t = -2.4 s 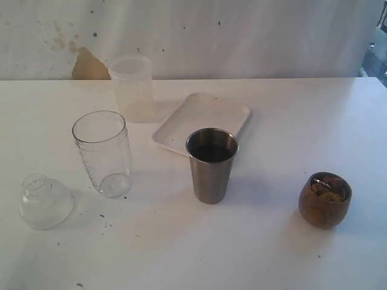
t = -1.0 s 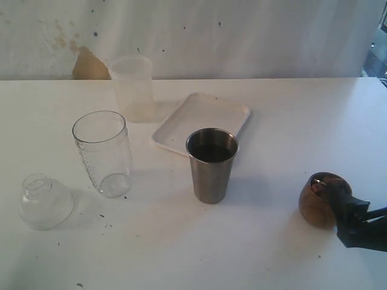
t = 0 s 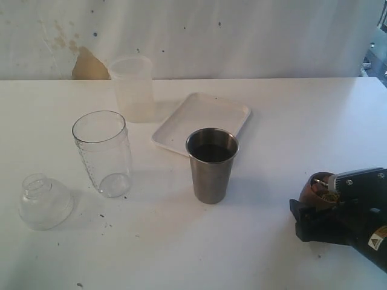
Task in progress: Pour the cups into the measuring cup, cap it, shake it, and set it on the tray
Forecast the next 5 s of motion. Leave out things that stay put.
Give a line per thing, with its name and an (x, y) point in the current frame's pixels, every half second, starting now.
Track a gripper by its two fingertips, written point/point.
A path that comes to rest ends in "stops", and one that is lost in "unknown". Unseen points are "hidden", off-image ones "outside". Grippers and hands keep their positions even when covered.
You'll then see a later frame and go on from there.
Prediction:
brown wooden cup: (325, 200) (325, 200) (314, 176) (231, 130) (148, 83) (116, 77) (114, 84) (112, 85) (109, 82) (104, 80) (102, 81)
gold coins and brown cubes: (328, 190) (328, 190) (317, 168) (231, 121) (145, 74) (112, 65) hidden hidden hidden (95, 78) (92, 83)
robot's right gripper: (293, 205)/(342, 195) (296, 201)/(336, 193) (286, 179)/(325, 167) (194, 52)/(237, 35) (105, 86)/(136, 58) (114, 105)/(134, 70) (117, 106)/(127, 65) (112, 98)/(113, 54) (115, 97)/(106, 53) (109, 99)/(92, 57) (113, 100)/(89, 61)

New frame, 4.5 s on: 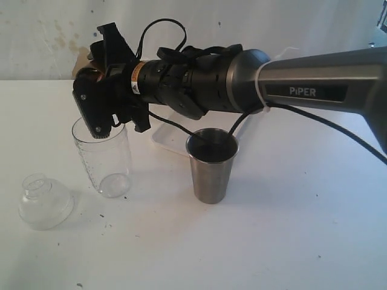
brown wooden cup: (104, 80) (102, 81) (101, 81) (96, 84) (96, 83) (92, 83) (89, 79) (90, 77) (90, 77) (91, 75) (89, 73)
gold coins and brown cubes: (95, 78) (92, 83) (91, 86) (87, 94) (109, 176) (111, 180) stops
robot's right gripper: (109, 99)/(92, 57) (113, 100)/(89, 61) (114, 100)/(88, 63) (111, 101)/(82, 66) (112, 100)/(81, 66) (112, 96)/(77, 67) (105, 86)/(66, 60) (108, 84)/(66, 65) (108, 84)/(66, 65) (106, 82)/(64, 63) (104, 75)/(59, 66)

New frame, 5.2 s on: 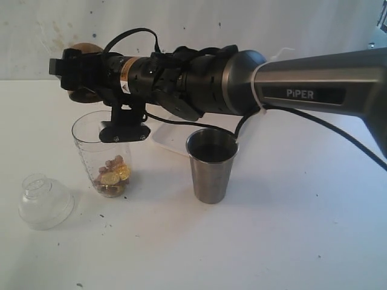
brown wooden cup: (87, 72) (84, 79) (81, 85) (87, 82) (99, 74) (118, 51) (141, 18) hidden hidden (273, 102) (281, 110)
robot's right gripper: (103, 75)/(58, 68) (98, 75)/(52, 75) (97, 82)/(52, 88) (102, 84)/(60, 64) (110, 89)/(98, 45) (106, 87)/(105, 42) (160, 11)/(205, 3) (252, 46)/(295, 29) (242, 91)/(280, 85) (242, 108)/(272, 100) (255, 113)/(286, 104)

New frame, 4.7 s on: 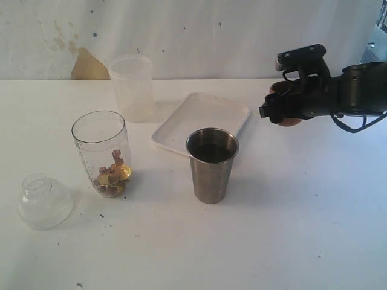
brown wooden cup: (286, 104) (278, 115) (273, 126) (276, 133) stops
robot's right gripper: (266, 111)/(300, 102) (250, 126)/(280, 117) (253, 132)/(283, 123) (253, 140)/(283, 131) (250, 141)/(288, 128) (255, 91)/(299, 79) (303, 47)/(304, 46) (246, 93)/(284, 75) (266, 88)/(315, 69) (244, 131)/(292, 113) (215, 194)/(253, 168)

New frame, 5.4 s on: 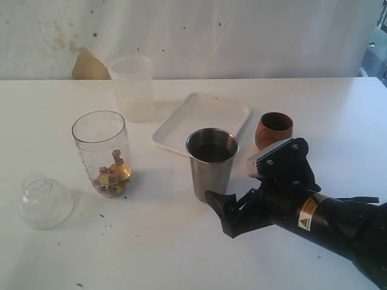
stainless steel cup: (212, 165) (212, 165) (212, 165) (210, 163) (207, 161) (194, 129) (181, 97) (161, 79) (141, 83) stops
robot's right gripper: (207, 196)/(249, 170) (197, 188)/(239, 161) (188, 174)/(229, 149) (184, 171)/(225, 148) (179, 172)/(219, 151) (176, 175)/(204, 159) (167, 133)/(196, 112) (143, 93)/(173, 75) (121, 100)/(148, 77) (122, 104)/(146, 75) (130, 104)/(149, 72)

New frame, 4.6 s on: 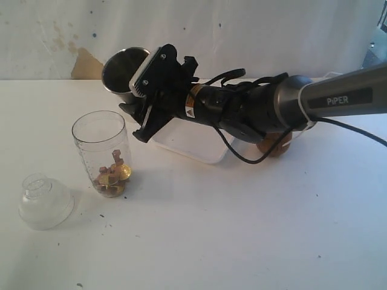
stainless steel cup: (137, 85) (140, 81) (140, 82) (139, 83) (137, 86) (134, 89) (134, 87) (132, 81) (131, 78) (131, 75) (131, 72)
robot's right gripper: (123, 105)/(145, 74) (130, 102)/(149, 69) (132, 100)/(147, 65) (134, 102)/(145, 65) (130, 106)/(139, 68) (131, 107)/(138, 68) (131, 102)/(136, 63) (129, 93)/(131, 52) (131, 93)/(130, 52) (131, 86)/(128, 45) (131, 86)/(129, 45)

